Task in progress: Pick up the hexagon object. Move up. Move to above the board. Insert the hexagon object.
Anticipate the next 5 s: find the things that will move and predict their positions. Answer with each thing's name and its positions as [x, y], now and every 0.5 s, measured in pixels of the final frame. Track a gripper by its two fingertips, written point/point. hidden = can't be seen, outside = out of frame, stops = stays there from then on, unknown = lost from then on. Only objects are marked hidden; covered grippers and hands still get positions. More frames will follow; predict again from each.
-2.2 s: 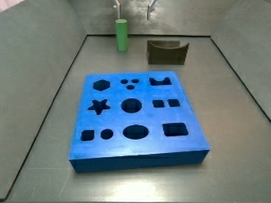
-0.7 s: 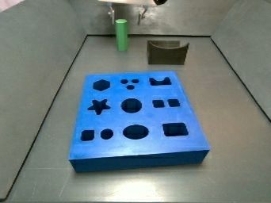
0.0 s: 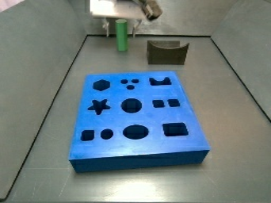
green hexagonal peg: [122, 35] [124, 35] [126, 34] [128, 32] [129, 28] [131, 20] [132, 14] [133, 11] [134, 7] [134, 3] [135, 1]
gripper: [132, 40]/[109, 38] [129, 37]/[119, 37] [131, 37]/[121, 36] [132, 37]/[122, 37] [135, 30]/[124, 30] [137, 21]/[126, 22] [138, 16]/[127, 16] [139, 12]/[128, 12] [140, 9]/[128, 9] [141, 5]/[129, 5] outside/[129, 0]

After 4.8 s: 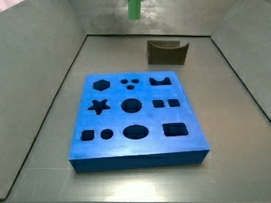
green hexagonal peg: [135, 1] [135, 0] [135, 0] [135, 0] hidden hidden hidden hidden [110, 0] [115, 2] [116, 16]
gripper: [141, 2]/[129, 2] outside outside outside outside outside outside outside outside outside [126, 19]/[104, 19]

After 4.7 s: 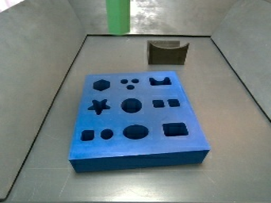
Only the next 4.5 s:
green hexagonal peg: [118, 3] [116, 24] [113, 44] [107, 55] [100, 64] [100, 67] [100, 70] [99, 73] [95, 76] [99, 77]
blue board with shaped holes: [136, 117] [136, 117] [136, 117] [136, 117] [136, 117] [135, 116] [134, 115] [131, 112] stops
gripper: outside [125, 30]/[104, 30] [123, 49]/[104, 49] [121, 61]/[104, 61] [108, 68]/[90, 68] [108, 68]/[90, 68] [108, 74]/[92, 74] [110, 75]/[94, 75] [101, 81]/[85, 81] [106, 82]/[91, 82]

